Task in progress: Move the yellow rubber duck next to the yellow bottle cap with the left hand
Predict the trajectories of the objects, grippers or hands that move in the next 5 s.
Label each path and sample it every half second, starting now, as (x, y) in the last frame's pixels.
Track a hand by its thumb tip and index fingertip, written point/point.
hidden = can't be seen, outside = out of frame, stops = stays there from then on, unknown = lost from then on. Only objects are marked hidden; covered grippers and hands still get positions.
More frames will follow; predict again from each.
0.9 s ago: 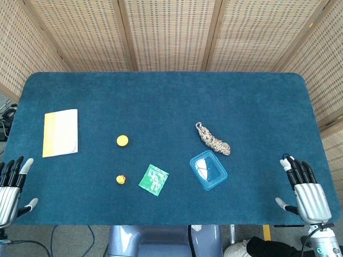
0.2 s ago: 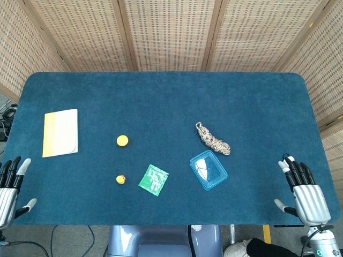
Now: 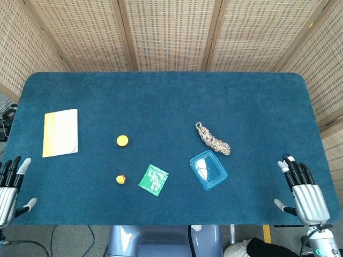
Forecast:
left robot hand: (35, 199)/(29, 159) (34, 199)/(28, 158) (48, 197)/(46, 158) (89, 197)/(106, 164) (100, 191)/(114, 168) (108, 186)/(120, 172) (111, 186)/(122, 173) (114, 186)/(123, 175) (115, 185)/(123, 176) (116, 185)/(123, 177) (115, 182)/(121, 174)
right robot hand: (275, 201)/(279, 162) (275, 200)/(278, 162) (276, 200)/(280, 161) (278, 198)/(282, 160) (280, 197)/(286, 158) (280, 196)/(288, 157) stops

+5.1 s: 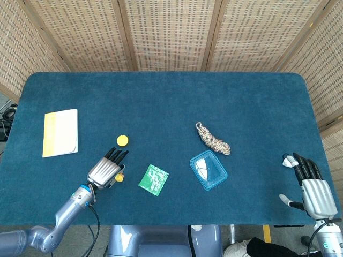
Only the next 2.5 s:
yellow rubber duck: (119, 177) (114, 162) (115, 147) (120, 140) stops
left robot hand: (115, 181)/(121, 173) (110, 166)/(115, 158) (111, 151)/(115, 143) (116, 144)/(120, 135) (118, 144)/(124, 133) (118, 145)/(128, 124)

